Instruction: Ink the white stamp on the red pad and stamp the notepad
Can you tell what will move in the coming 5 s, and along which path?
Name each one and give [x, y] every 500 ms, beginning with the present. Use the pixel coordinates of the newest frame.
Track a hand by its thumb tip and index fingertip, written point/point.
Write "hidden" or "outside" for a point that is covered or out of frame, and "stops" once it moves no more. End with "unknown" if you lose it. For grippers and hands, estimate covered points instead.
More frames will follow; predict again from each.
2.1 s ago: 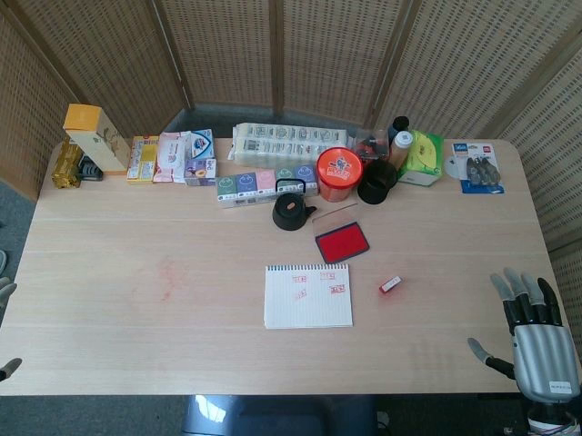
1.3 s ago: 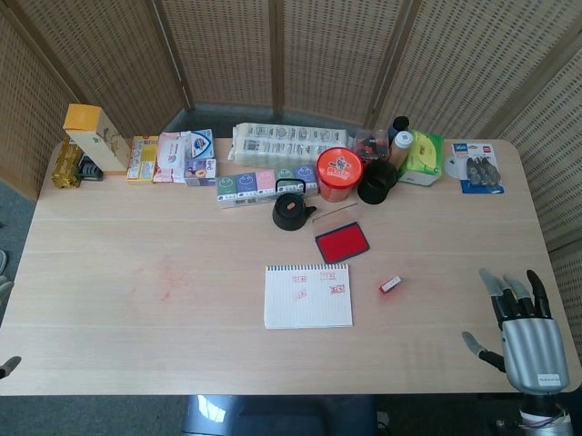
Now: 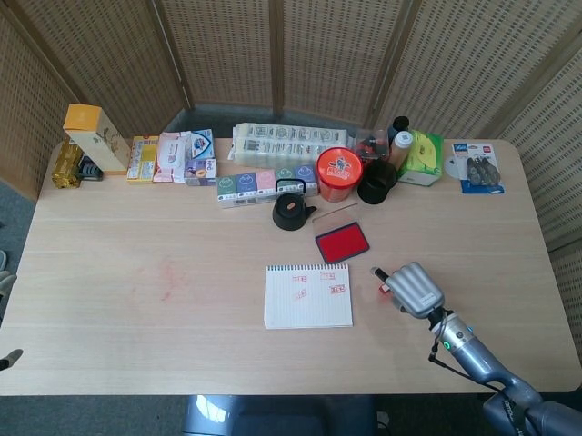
white stamp with red base: [390, 284] [390, 284] [390, 284] [390, 284] [390, 283] [386, 282] [368, 272] [339, 252] [329, 240] stops
right robot hand: [394, 299]/[373, 272] [398, 290]/[381, 270] [397, 286]/[385, 270] [394, 288]/[387, 274] [394, 285]/[391, 277] [391, 284]/[388, 276] [372, 275]/[368, 267] [342, 255]/[338, 246] [333, 244]/[327, 234] stops

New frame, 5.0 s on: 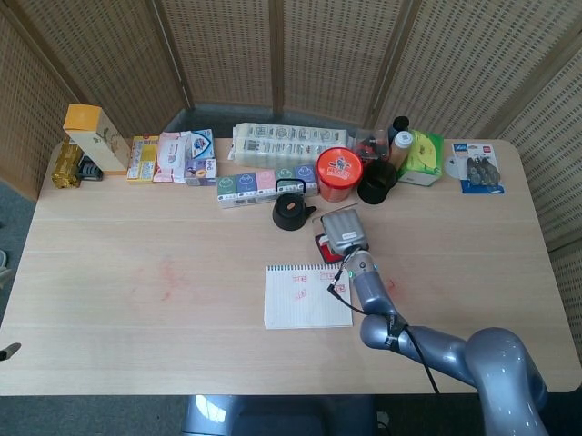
white stamp with red base: [330, 240] [330, 240] [325, 244] [316, 270] [314, 299] [324, 306] stops
left robot hand: [19, 344]/[12, 271] [18, 344]/[11, 271] [20, 345]/[12, 271] [25, 349]/[21, 274] [25, 349]/[22, 275] stops
right robot hand: [334, 243]/[328, 233] [333, 243]/[328, 234] [329, 248]/[322, 239] [320, 273]/[313, 263] [318, 302]/[311, 292] [328, 308]/[320, 299] stops

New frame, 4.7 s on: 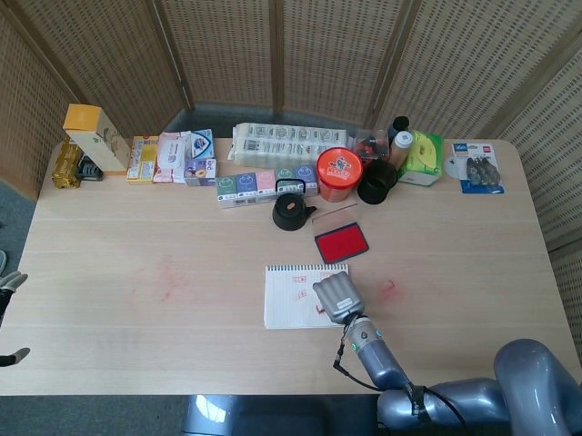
white stamp with red base: [326, 306] [326, 306] [326, 306] [326, 315] [307, 322] [292, 325] [288, 324] stops
right robot hand: [331, 307]/[324, 299] [331, 307]/[324, 299] [331, 308]/[323, 300] [330, 316]/[322, 308] [311, 323]/[302, 315] [296, 327]/[287, 318] [292, 325]/[283, 317] stops

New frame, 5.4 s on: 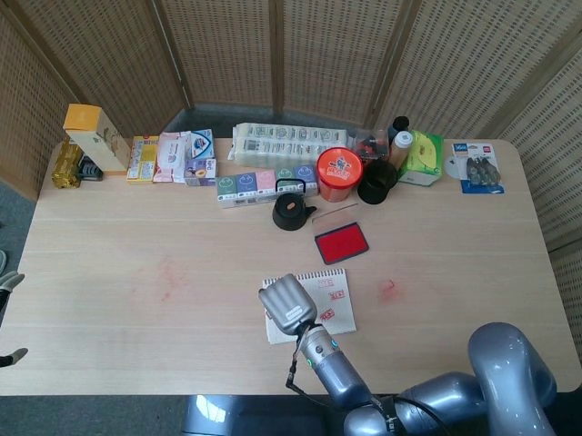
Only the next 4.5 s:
white stamp with red base: [277, 311] [297, 283] [329, 264] [363, 254] [395, 251] [387, 256] [392, 255] [397, 256] stops
right robot hand: [283, 312]/[274, 304] [302, 286]/[294, 277] [334, 268]/[327, 258] [368, 258]/[364, 248] [399, 255]/[398, 244] [391, 259]/[390, 249] [396, 258]/[395, 248] [401, 259]/[399, 249] [400, 259]/[395, 245] [394, 257]/[387, 234]

